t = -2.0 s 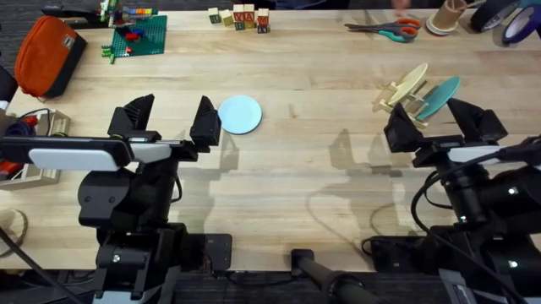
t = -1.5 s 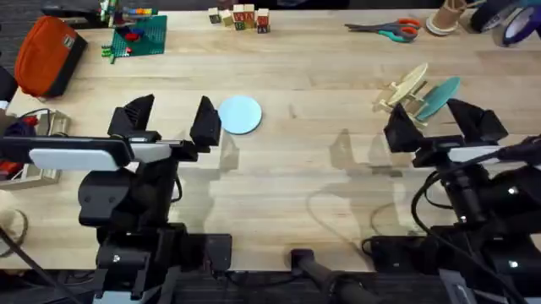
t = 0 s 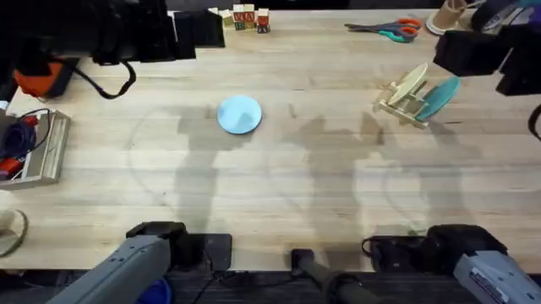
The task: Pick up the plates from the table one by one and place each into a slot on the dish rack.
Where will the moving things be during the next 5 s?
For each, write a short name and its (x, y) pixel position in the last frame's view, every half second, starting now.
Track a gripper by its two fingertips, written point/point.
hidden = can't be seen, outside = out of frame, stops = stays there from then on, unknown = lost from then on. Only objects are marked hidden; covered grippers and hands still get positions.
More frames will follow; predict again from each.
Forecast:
robot's left gripper: (163, 43)/(211, 37) (158, 53)/(192, 32) (189, 54)/(195, 48) (194, 55)/(194, 55) (197, 59)/(197, 59) (207, 78)/(207, 78) (215, 93)/(215, 93) (218, 100)/(218, 100) (222, 111)/(222, 111) stops
robot's right gripper: (447, 40)/(511, 37) (447, 41)/(511, 37) (447, 41)/(511, 37) (447, 41)/(511, 37) (447, 41)/(511, 37) (447, 41)/(511, 37) (447, 41)/(511, 37) (447, 41)/(511, 37) (447, 41)/(511, 37) (447, 41)/(511, 37) (434, 54)/(492, 50)

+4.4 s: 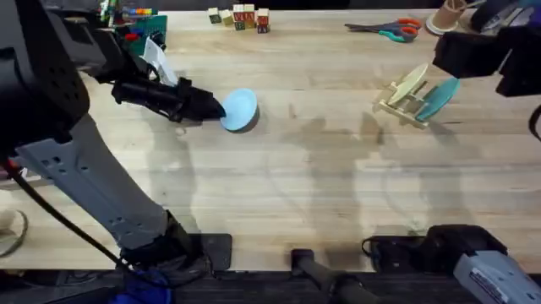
robot's right gripper: (447, 41)/(511, 37) (440, 45)/(501, 41) (437, 74)/(496, 66) (383, 108)/(422, 95) (345, 146)/(371, 130) (303, 171)/(331, 149) (283, 151)/(315, 135) (283, 151)/(315, 135) (283, 151)/(314, 135) (284, 150)/(314, 141) (272, 131)/(304, 128)

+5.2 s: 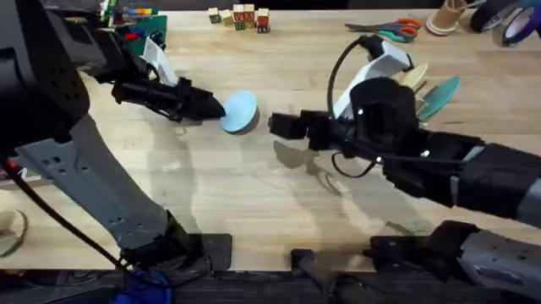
robot's left gripper: (223, 111)/(223, 111) (223, 111)/(223, 111) (223, 111)/(223, 111) (223, 111)/(223, 111) (223, 111)/(223, 111) (223, 111)/(223, 111) (223, 111)/(223, 111) (223, 111)/(223, 111) (223, 111)/(223, 111) (221, 110)/(221, 110) (207, 91)/(207, 91)
robot's right gripper: (274, 121)/(305, 123) (285, 105)/(312, 117) (283, 99)/(311, 114) (282, 98)/(309, 114) (258, 104)/(285, 119) (241, 110)/(267, 123) (231, 105)/(258, 118) (240, 113)/(253, 120) (247, 116)/(247, 116) (247, 116)/(247, 116) (250, 111)/(250, 111)

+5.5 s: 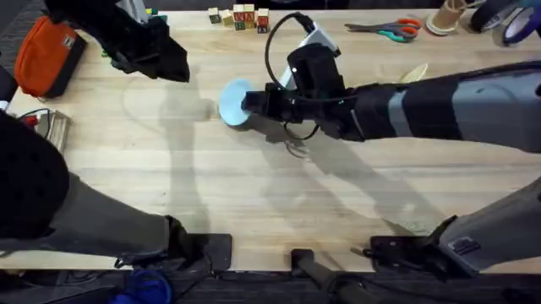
light blue plate: (237, 102) (247, 74) (288, 47) (347, 26) (402, 23) (435, 40) (481, 39) (522, 37) (516, 50) (483, 59) (486, 57)
robot's left gripper: (184, 76)/(184, 76) (164, 88)/(200, 77) (164, 89)/(200, 78) (163, 89)/(200, 78) (163, 89)/(200, 79) (164, 94)/(200, 83) stops
robot's right gripper: (247, 106)/(247, 106) (252, 83)/(252, 83) (292, 58)/(292, 58) (362, 30)/(362, 30) (425, 22)/(425, 22) (457, 36)/(457, 36) outside outside outside (510, 43)/(510, 43) (516, 51)/(516, 51)

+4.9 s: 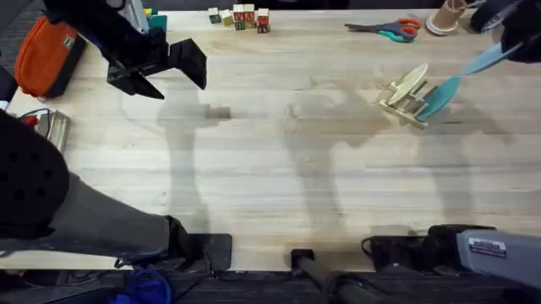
light blue plate: (489, 59) (473, 51) (466, 54) (462, 61) (457, 68) (451, 74) (447, 78) (441, 87) (435, 91) (428, 96) (427, 98)
robot's right gripper: (517, 50)/(517, 50) (493, 46)/(493, 46) (475, 50)/(475, 50) (475, 60)/(475, 60) (476, 61)/(476, 61) (473, 63)/(473, 63) (461, 71)/(461, 71) (455, 80)/(455, 80) (449, 84)/(449, 84) (441, 90)/(441, 90) (437, 93)/(437, 93)

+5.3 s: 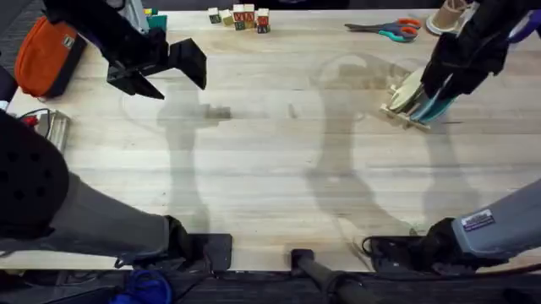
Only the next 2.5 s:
robot's right gripper: (436, 95)/(440, 96) (437, 93)/(444, 95) (442, 91)/(450, 93) (466, 69)/(475, 71) (460, 43)/(524, 57) (496, 4)/outside

